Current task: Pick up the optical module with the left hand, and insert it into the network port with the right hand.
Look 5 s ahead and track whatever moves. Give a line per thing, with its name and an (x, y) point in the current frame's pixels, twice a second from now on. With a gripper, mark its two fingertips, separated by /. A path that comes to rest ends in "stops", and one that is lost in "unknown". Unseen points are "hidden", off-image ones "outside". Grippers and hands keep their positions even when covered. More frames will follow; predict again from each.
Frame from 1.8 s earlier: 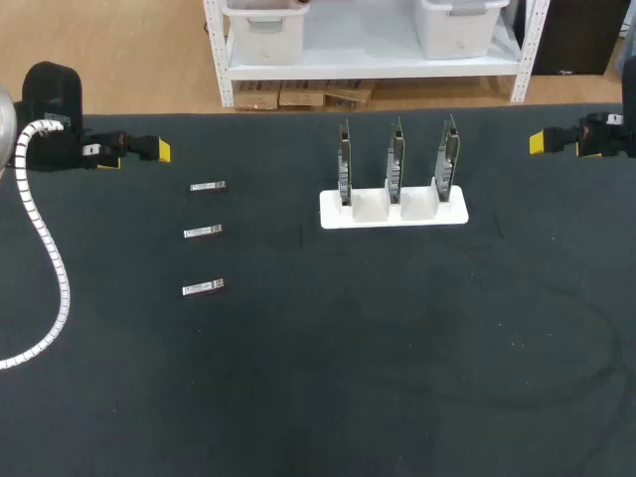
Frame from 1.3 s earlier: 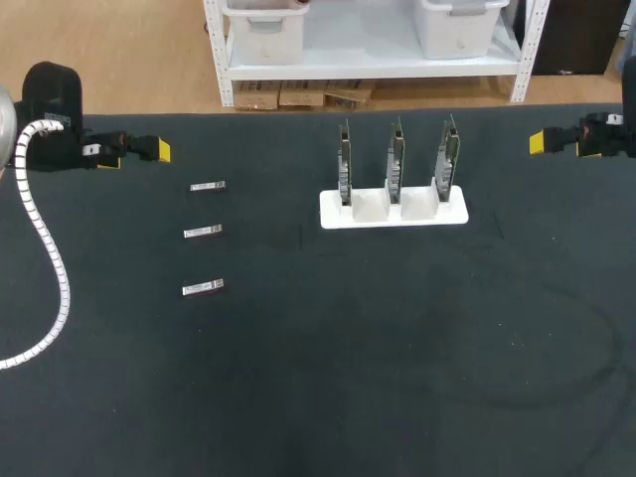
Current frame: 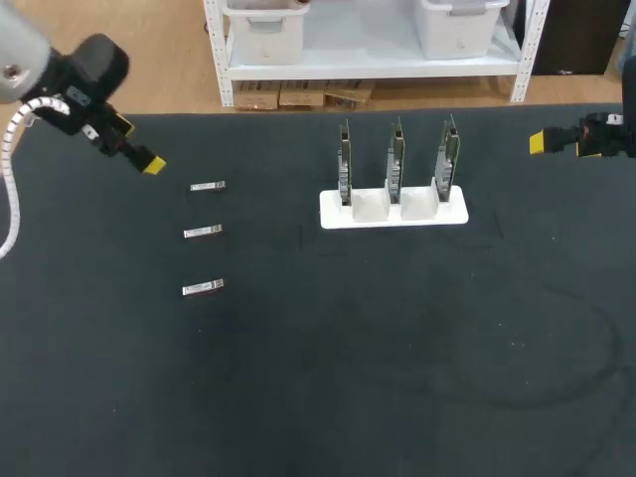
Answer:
robot's left gripper: (129, 133)/(157, 167) (160, 143)/(166, 184) (163, 144)/(166, 183) (179, 142)/(180, 185) (183, 158)/(183, 199) (197, 155)/(195, 195) (203, 150)/(201, 189) (201, 149)/(203, 188) (191, 162)/(191, 203) (193, 165)/(194, 205) (192, 166)/(195, 206)

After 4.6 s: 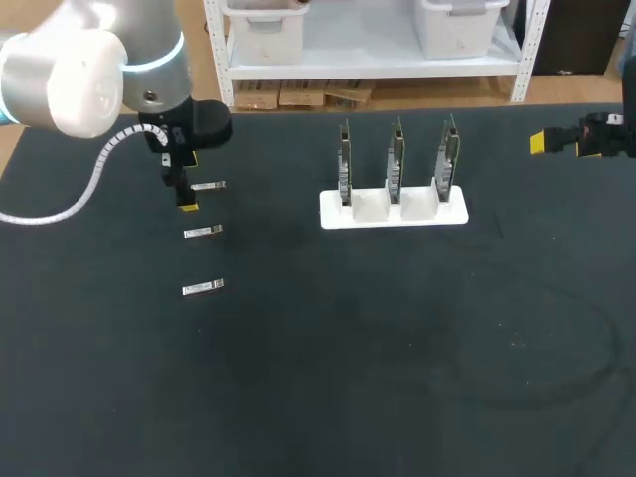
silver optical module: (208, 187) (208, 187) (208, 187) (208, 187) (208, 187) (208, 187) (208, 187) (208, 187) (208, 185) (207, 147) (205, 111)
robot's left gripper: (191, 166)/(191, 206) (193, 168)/(196, 208) (193, 170)/(196, 208) (194, 171)/(197, 208) (199, 174)/(202, 210) (192, 174)/(196, 210) (192, 175)/(196, 211) (193, 183)/(195, 203) (193, 190)/(194, 195) (193, 153)/(194, 159) (193, 111)/(194, 117)

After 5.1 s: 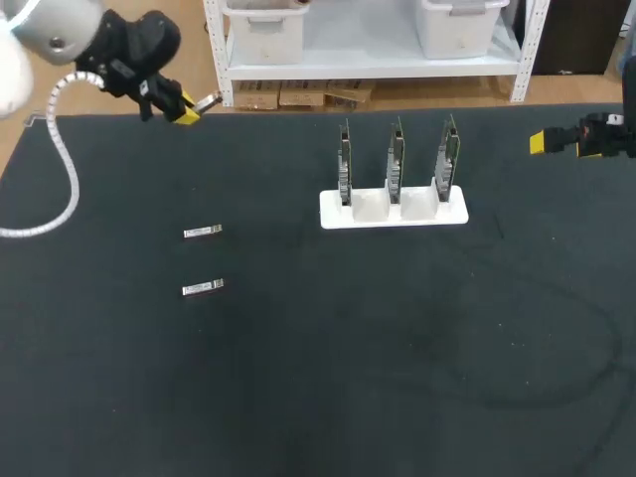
silver optical module: (205, 105) (197, 111) (226, 96) (250, 83) (252, 79) (293, 74) (317, 75) (328, 81) (331, 85) (338, 89) (344, 93)
robot's left gripper: (192, 112)/(193, 118) (186, 119)/(187, 125) (226, 104)/(227, 110) (244, 94)/(245, 100) (235, 90)/(236, 97) (294, 86)/(294, 93) (316, 88)/(315, 95) (328, 94)/(327, 100) (331, 99)/(330, 105) (343, 106)/(342, 112) (345, 108)/(344, 114)

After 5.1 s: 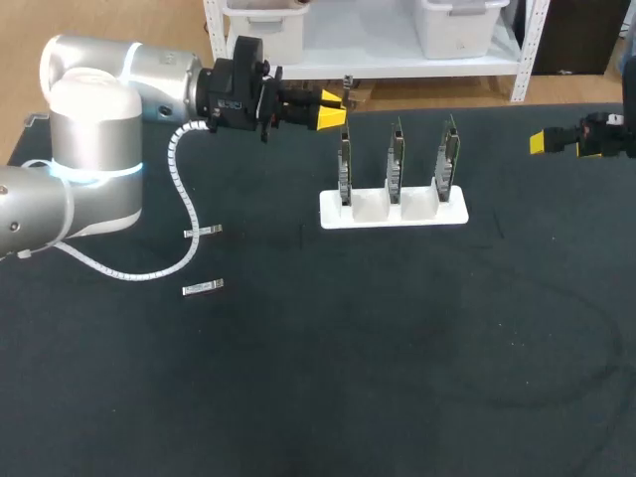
robot's right gripper: (535, 148)/(578, 151) (535, 148)/(578, 151) (535, 148)/(578, 151) (535, 148)/(578, 151) (525, 126)/(568, 121) (498, 102)/(533, 85) (501, 95)/(527, 73) (421, 93)/(431, 54) (405, 102)/(402, 66) (365, 105)/(361, 70) (350, 112)/(350, 76)

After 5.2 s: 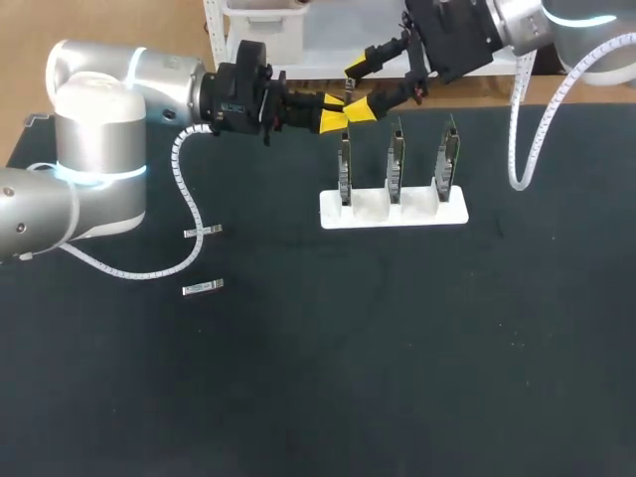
silver optical module: (349, 96) (349, 96) (349, 96) (349, 96) (353, 96) (357, 96) (361, 99) (358, 99) (357, 99) (360, 100) (364, 100)
robot's left gripper: (348, 112)/(347, 118) (348, 112)/(347, 118) (348, 112)/(347, 118) (347, 112)/(347, 118) (349, 101)/(345, 130) (353, 93)/(347, 133) (341, 92)/(337, 129) (333, 107)/(334, 145) (326, 113)/(329, 153) (327, 117)/(330, 155) (333, 115)/(336, 153)
robot's right gripper: (347, 112)/(347, 76) (342, 105)/(342, 69) (343, 96)/(343, 74) (344, 88)/(344, 83) (348, 86)/(348, 80) (354, 85)/(354, 79) (357, 87)/(357, 82) (353, 87)/(353, 81) (352, 87)/(352, 81) (357, 91)/(356, 85) (361, 89)/(360, 83)

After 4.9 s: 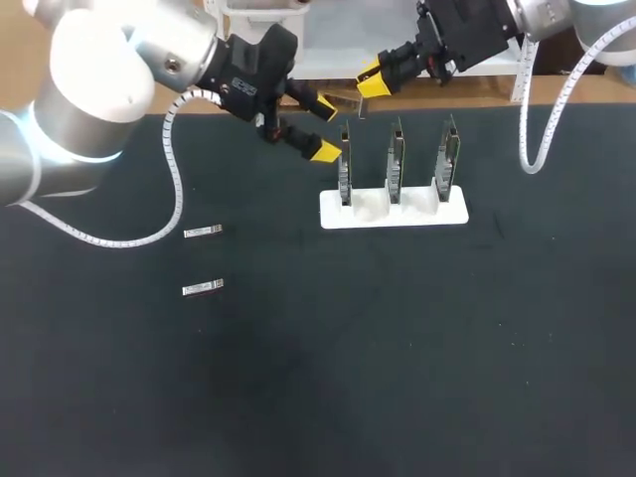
silver optical module: (364, 100) (365, 99) (360, 101) (357, 103) (355, 105) (357, 108) (353, 110) (349, 114) (346, 115) stops
robot's right gripper: (361, 88)/(360, 82) (361, 87)/(361, 82) (357, 88)/(356, 82) (352, 91)/(351, 85) (352, 94)/(351, 89) (355, 95)/(354, 90) (352, 101)/(351, 95) (346, 105)/(345, 100) (341, 105)/(340, 99) (340, 108)/(339, 102) (340, 110)/(339, 104)

